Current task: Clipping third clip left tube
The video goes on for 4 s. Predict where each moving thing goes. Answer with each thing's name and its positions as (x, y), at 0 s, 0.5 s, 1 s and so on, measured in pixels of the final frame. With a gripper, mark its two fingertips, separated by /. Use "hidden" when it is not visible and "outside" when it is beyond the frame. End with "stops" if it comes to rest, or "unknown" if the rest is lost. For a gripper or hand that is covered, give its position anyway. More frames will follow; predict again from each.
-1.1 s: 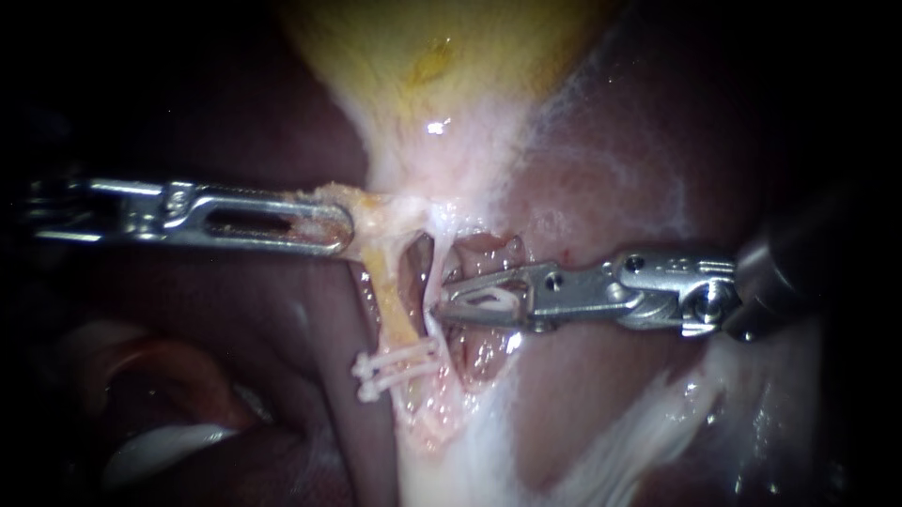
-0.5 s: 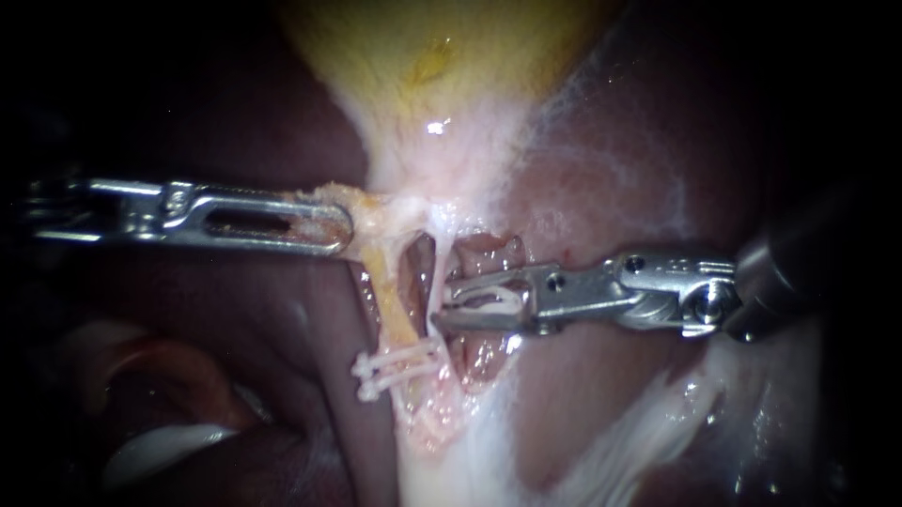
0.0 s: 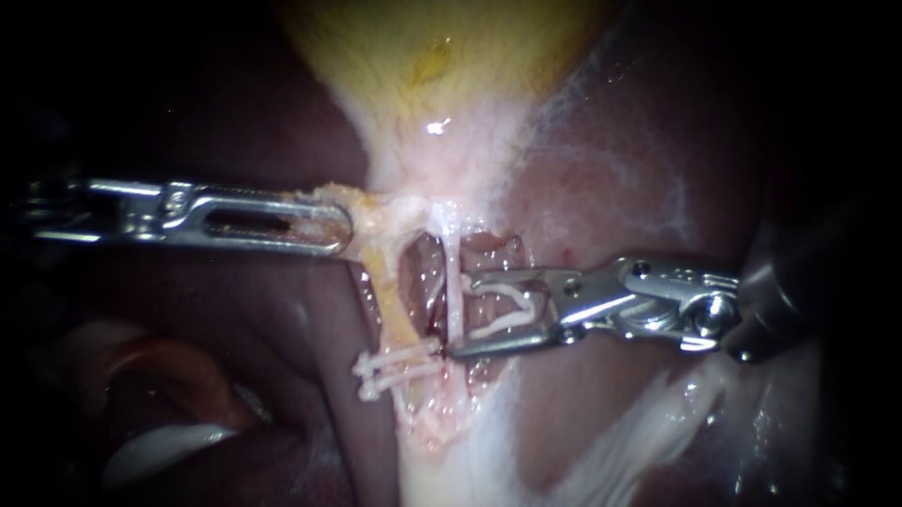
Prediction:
white surgical clip: (502, 307) (519, 305) (524, 305) (497, 313) (458, 320) (424, 313) (390, 307) (385, 303) (386, 300)
right gripper: (461, 280)/(445, 351) (476, 277)/(466, 350) (478, 275)/(471, 350) (450, 281)/(443, 357) (412, 290)/(404, 363) (379, 285)/(370, 355) (345, 280)/(336, 347) (336, 278)/(331, 341) (334, 277)/(333, 337)

